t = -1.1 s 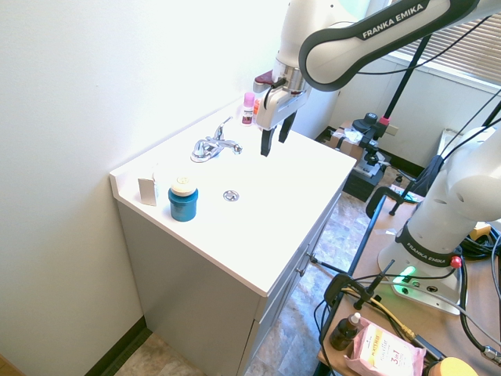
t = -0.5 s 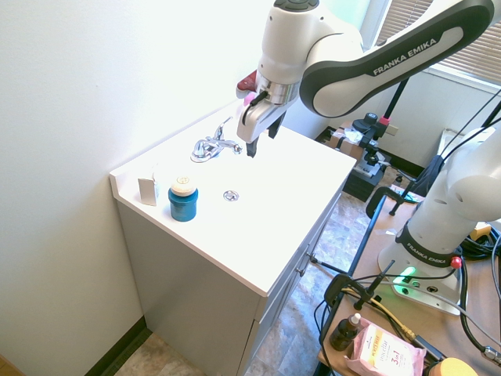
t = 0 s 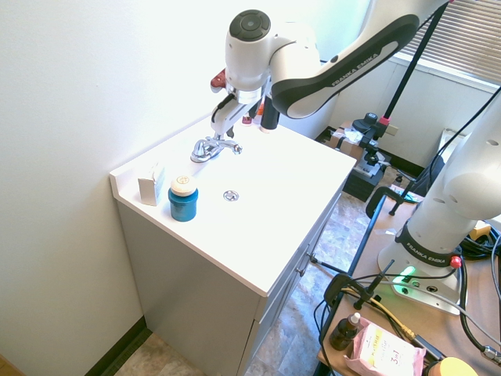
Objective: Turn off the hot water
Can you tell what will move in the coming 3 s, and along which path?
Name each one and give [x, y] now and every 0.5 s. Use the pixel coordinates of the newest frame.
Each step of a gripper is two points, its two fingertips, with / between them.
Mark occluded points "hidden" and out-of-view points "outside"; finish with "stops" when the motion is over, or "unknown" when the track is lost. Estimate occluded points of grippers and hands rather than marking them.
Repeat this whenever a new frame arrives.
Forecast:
robot gripper: [231, 137]/[253, 117] [223, 140]/[245, 119] [220, 153]/[239, 131] [222, 154]/[241, 133] [208, 148]/[228, 128] [196, 148]/[217, 128] [199, 153]/[220, 133]

